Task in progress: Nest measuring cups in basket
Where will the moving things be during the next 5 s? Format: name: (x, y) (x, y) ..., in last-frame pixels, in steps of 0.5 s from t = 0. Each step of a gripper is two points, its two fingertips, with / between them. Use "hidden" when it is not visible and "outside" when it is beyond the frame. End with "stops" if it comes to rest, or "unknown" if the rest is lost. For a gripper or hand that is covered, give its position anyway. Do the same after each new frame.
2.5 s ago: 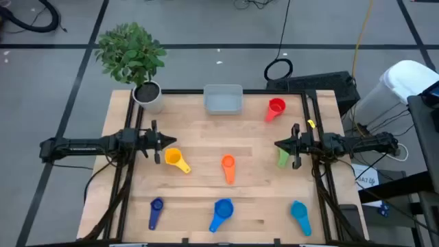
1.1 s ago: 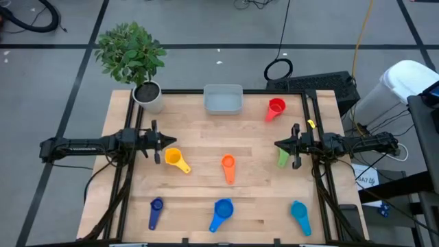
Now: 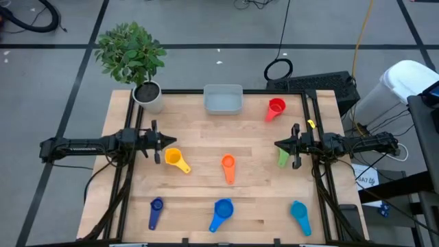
robot's left gripper: (177, 140)/(177, 141) (177, 140)/(177, 141) (177, 142)/(177, 143) (171, 126)/(171, 128) (172, 132)/(171, 142) (171, 142)/(166, 157) (175, 158)/(171, 170) (168, 156)/(164, 169) (172, 160)/(169, 171) (174, 160)/(172, 170) (175, 162)/(173, 168)
robot's right gripper: (274, 145)/(274, 145) (275, 143)/(275, 143) (275, 143)/(275, 143) (285, 128)/(286, 122) (260, 126)/(263, 113) (247, 131)/(249, 118) (249, 137)/(251, 124) (250, 140)/(252, 128) stops

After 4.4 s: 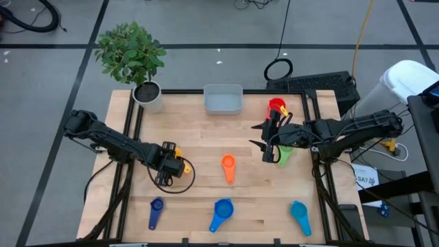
yellow measuring cup: (176, 160) (176, 160) (176, 160) (183, 163) (191, 163) (197, 160) (204, 158) (208, 156) (210, 153) stops
robot's left gripper: (173, 160)/(171, 171) (175, 162)/(173, 169) (172, 165)/(171, 166) (179, 167)/(179, 167) (189, 161)/(189, 161) (196, 158)/(196, 158) (201, 154)/(200, 154) (205, 152)/(204, 153) (209, 146)/(202, 149) (215, 151)/(211, 159) (220, 167)/(216, 170)
robot's right gripper: (250, 140)/(252, 128) (249, 140)/(252, 128) (250, 140)/(252, 128) (250, 140)/(252, 128) (250, 140)/(252, 128) (250, 143)/(252, 131) (256, 147)/(258, 135) (257, 151)/(258, 139) (257, 153)/(259, 142) (252, 152)/(254, 142) (261, 143)/(264, 132)

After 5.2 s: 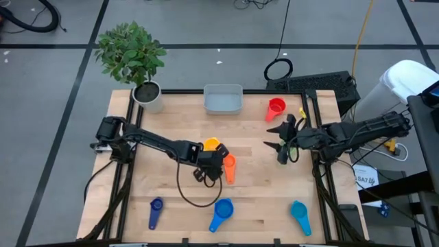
orange measuring cup: (228, 168) (228, 168) (229, 168) (229, 168) (229, 168) (227, 169) (217, 177) (209, 184) hidden hidden (178, 161)
robot's left gripper: (223, 164)/(219, 168) (226, 163)/(222, 167) (229, 162)/(225, 165) (225, 160)/(221, 163) (225, 163)/(221, 166) (224, 166)/(221, 168) (215, 177)/(215, 177) (200, 181)/(200, 181) (180, 176)/(180, 176) (173, 168)/(172, 168) (174, 162)/(173, 162)
robot's right gripper: (264, 142)/(267, 131) (263, 143)/(265, 132) (262, 143)/(265, 132) (263, 146)/(265, 135) (263, 146)/(265, 135) (262, 148)/(265, 137) (262, 148)/(264, 137) (262, 144)/(265, 133) (267, 132)/(272, 122) (272, 123)/(277, 114) (271, 114)/(276, 106)

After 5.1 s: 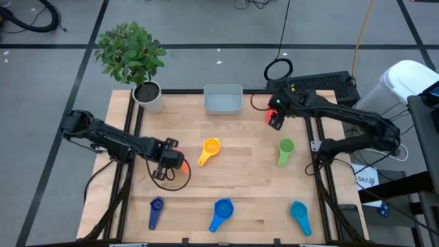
red measuring cup: (275, 109) (275, 109) (275, 109) (275, 109) (275, 109) (275, 109) (275, 110) (272, 115) (256, 136) (242, 152) (237, 156)
robot's left gripper: (172, 162)/(171, 162) (173, 166)/(172, 168) (174, 167)/(173, 168) (175, 164)/(172, 170) (175, 164)/(171, 175) (174, 161)/(170, 174) (174, 162)/(171, 173) (173, 160)/(170, 171) (173, 158)/(170, 169) (174, 156)/(172, 166) (175, 156)/(172, 166)
robot's right gripper: (272, 113)/(277, 105) (274, 111)/(279, 104) (279, 114)/(283, 106) (277, 114)/(280, 106) (276, 113)/(277, 105) (275, 116)/(276, 108) (275, 117)/(276, 111) (276, 120)/(276, 120) (257, 141)/(257, 141) (244, 161)/(244, 161) (236, 168)/(236, 168)

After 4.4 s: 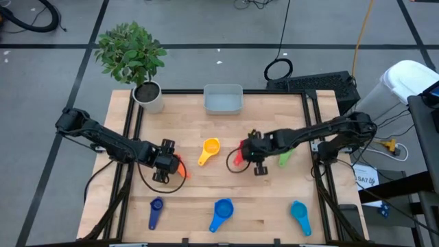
red measuring cup: (244, 151) (238, 155) (233, 159) (229, 162) stops
robot's left gripper: (174, 156)/(171, 167) (174, 156)/(172, 166) (175, 156)/(172, 166) (175, 156)/(173, 166) (179, 156)/(176, 166) (184, 177)/(180, 188) (189, 198)/(183, 210) (198, 208)/(192, 220) (201, 204)/(196, 216) stops
robot's right gripper: (247, 157)/(247, 157) (237, 167)/(237, 167) (234, 166)/(234, 165) (234, 168)/(233, 163) (232, 175)/(230, 166) (236, 204)/(233, 194) (236, 213)/(233, 203) (235, 221)/(232, 212) (231, 219)/(228, 210) (232, 218)/(229, 209) (234, 219)/(231, 211)

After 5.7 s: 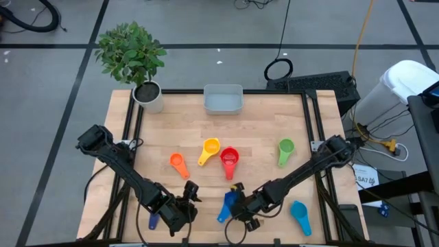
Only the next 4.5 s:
bright blue measuring cup: (229, 205) (227, 179) (225, 164) stops
robot's left gripper: (201, 202)/(196, 213) (201, 199)/(196, 210) (200, 198)/(195, 209) (200, 198)/(195, 209) (200, 198)/(195, 210) (200, 198)/(195, 210) (200, 198)/(195, 210) (191, 174)/(187, 184) (193, 148)/(190, 158) (189, 130)/(191, 140)
robot's right gripper: (233, 211)/(233, 211) (231, 180)/(231, 180) (229, 165)/(229, 165) (230, 164)/(230, 164) (231, 166)/(230, 165) (232, 168)/(229, 162) (228, 163)/(226, 157) (220, 162)/(218, 155) (223, 157)/(221, 150) (223, 140)/(225, 134)

